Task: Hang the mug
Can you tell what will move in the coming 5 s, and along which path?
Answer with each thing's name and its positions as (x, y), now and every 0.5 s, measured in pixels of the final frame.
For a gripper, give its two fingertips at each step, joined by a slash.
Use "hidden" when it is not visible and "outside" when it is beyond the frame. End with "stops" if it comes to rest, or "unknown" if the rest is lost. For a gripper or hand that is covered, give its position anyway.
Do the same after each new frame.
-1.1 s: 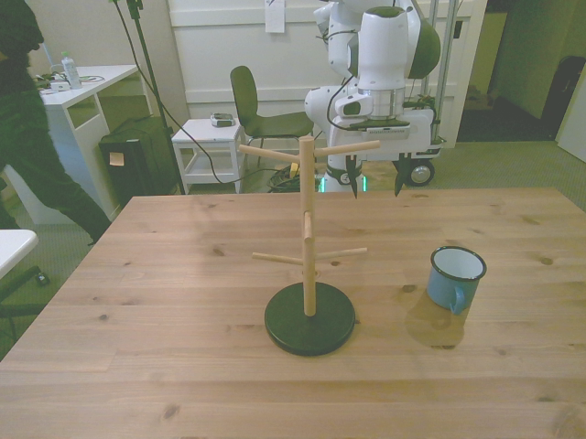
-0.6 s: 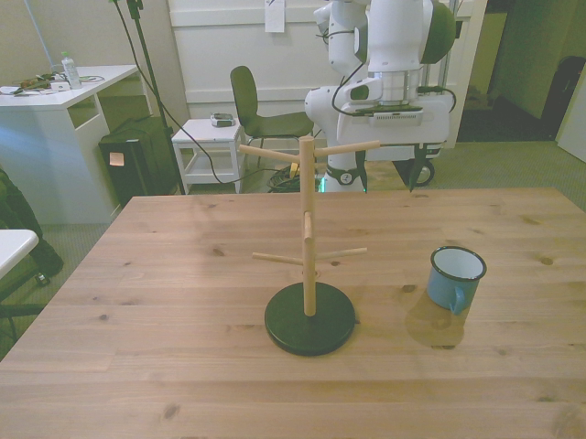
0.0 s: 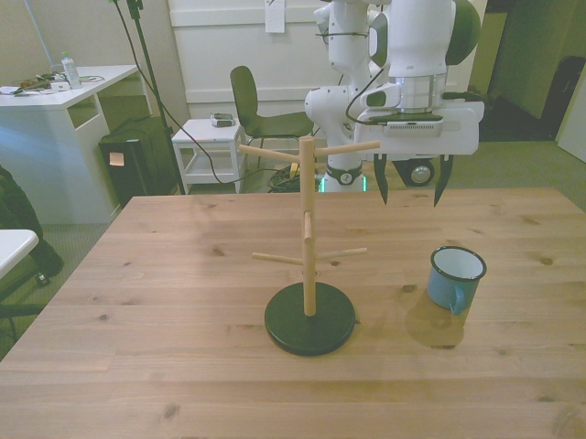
blue enamel mug: (456, 279) (456, 279) (456, 279) (456, 279) (456, 279) (456, 279) (456, 279) (456, 279) (454, 276) (436, 256) (396, 215)
robot gripper: (385, 206)/(435, 207) (413, 209)/(466, 211) (433, 226)/(488, 232) (452, 244)/(510, 252) (456, 254)/(512, 263) (459, 264)/(513, 274) (462, 274)/(515, 284) (469, 280)/(498, 287) (471, 279)/(483, 283) (454, 260)/(459, 263) (415, 220)/(420, 222)

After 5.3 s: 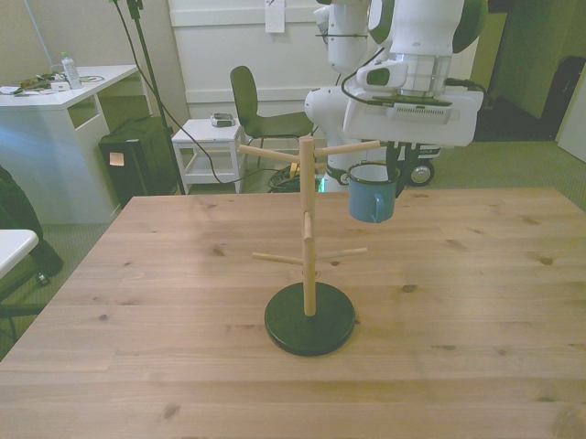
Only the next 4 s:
blue enamel mug: (373, 191) (374, 157) (371, 147) (377, 133) (358, 134) (339, 136) (333, 137) (350, 183) (348, 190)
robot gripper: (392, 196)/(396, 198) (395, 158)/(400, 160) (392, 145)/(398, 148) (400, 131)/(407, 134) (381, 133)/(387, 136) (361, 135)/(368, 138) (355, 137)/(362, 140) (353, 139)/(369, 142) (373, 147)/(407, 149)

